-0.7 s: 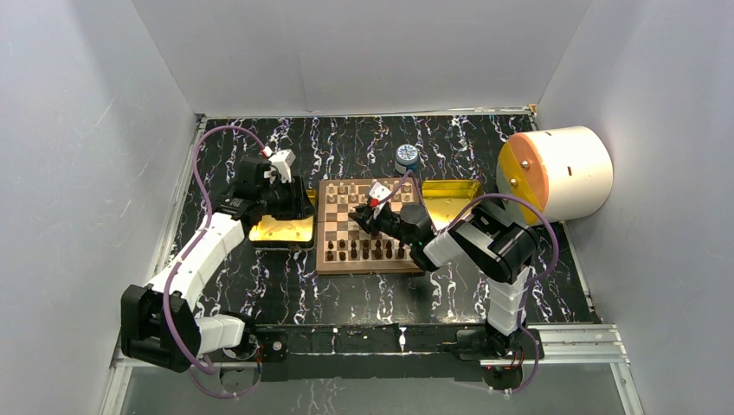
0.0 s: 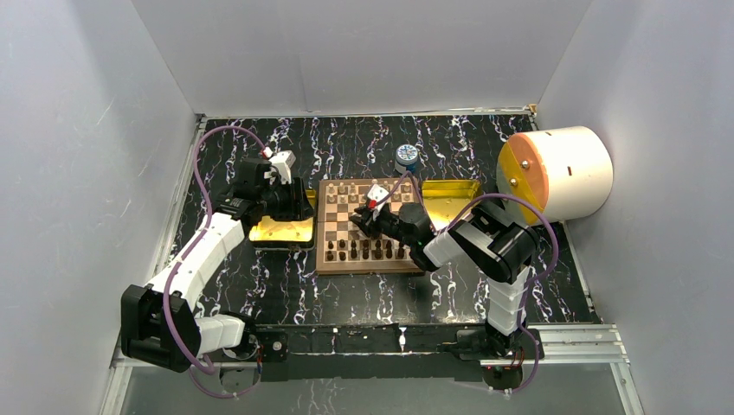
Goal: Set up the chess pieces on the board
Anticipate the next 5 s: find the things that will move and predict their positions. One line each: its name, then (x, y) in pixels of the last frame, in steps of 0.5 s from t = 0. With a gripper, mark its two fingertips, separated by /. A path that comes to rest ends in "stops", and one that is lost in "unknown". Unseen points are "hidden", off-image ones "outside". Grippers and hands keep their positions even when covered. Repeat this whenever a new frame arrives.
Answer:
robot's left gripper: (302, 212)/(314, 212) (296, 217)/(309, 218) (289, 224)/(304, 225) (279, 218)/(299, 220) stops
robot's right gripper: (350, 216)/(354, 209) (350, 212)/(355, 205) (352, 205)/(361, 196) (352, 209)/(361, 203) (351, 212)/(360, 207) (350, 219)/(358, 215) (352, 219)/(358, 215) (353, 220)/(357, 217) (352, 209)/(356, 206) (356, 179)/(360, 177) (363, 176)/(367, 174)

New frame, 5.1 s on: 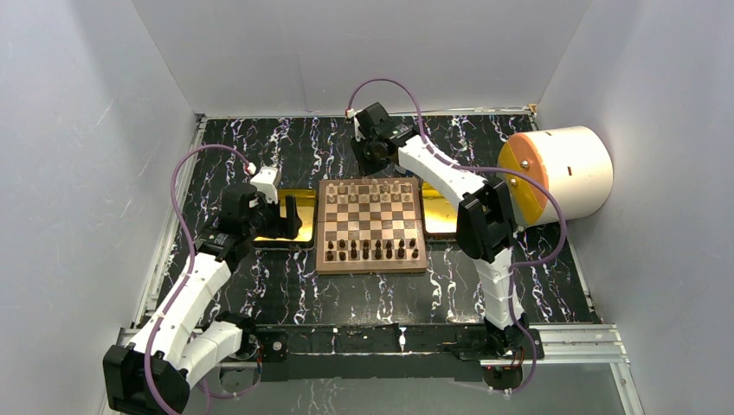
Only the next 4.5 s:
robot's left gripper: (275, 218)/(301, 222) (277, 218)/(302, 222) (277, 218)/(303, 222) (277, 218)/(303, 222) (277, 218)/(303, 222) (277, 218)/(303, 222) (280, 218)/(305, 222) (282, 204)/(308, 207) (285, 192)/(313, 193) (282, 207)/(310, 208)
robot's right gripper: (362, 175)/(366, 173) (360, 178)/(364, 177) (360, 181)/(364, 180) (361, 183)/(365, 182) (360, 184)/(364, 182) (358, 186)/(367, 183) (354, 183)/(372, 177) (357, 172)/(379, 165) (383, 197)/(410, 188) (394, 211)/(420, 207)

